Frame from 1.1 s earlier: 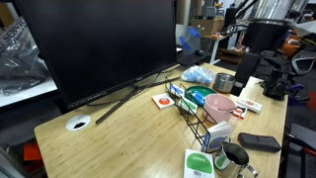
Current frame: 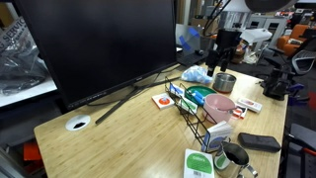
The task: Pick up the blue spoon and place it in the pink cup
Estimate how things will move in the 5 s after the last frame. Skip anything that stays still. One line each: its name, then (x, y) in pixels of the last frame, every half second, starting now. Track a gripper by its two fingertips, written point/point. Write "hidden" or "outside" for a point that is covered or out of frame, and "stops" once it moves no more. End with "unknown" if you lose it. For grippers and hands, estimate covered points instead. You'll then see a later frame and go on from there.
blue-handled spoon: (202, 98) (202, 98) (202, 98) (202, 98) (202, 98) (202, 98) (202, 98) (203, 97) (204, 97) (204, 96) (206, 86)
gripper: (222, 71)/(210, 76) (220, 76)/(208, 82) (220, 77)/(209, 83) (213, 87)/(202, 92) (206, 87)/(195, 92) (206, 86)/(194, 91) (208, 91)/(196, 95) (205, 90)/(195, 94) (201, 92)/(197, 93) (201, 91)/(197, 93) (202, 81)/(198, 82)

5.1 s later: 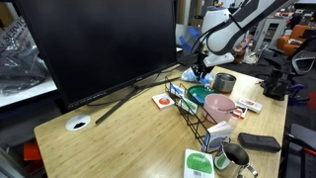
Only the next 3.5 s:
blue-handled spoon: (206, 85) (207, 73) (212, 72) (216, 78) (217, 90) (218, 101) (219, 106) (219, 107)
gripper: (202, 79)/(198, 80) (203, 65)/(199, 66) (209, 65)/(205, 66) (212, 68)/(207, 69) (213, 78)/(208, 79) (216, 91)/(211, 92) (218, 91)/(209, 92) (223, 85)/(206, 88)

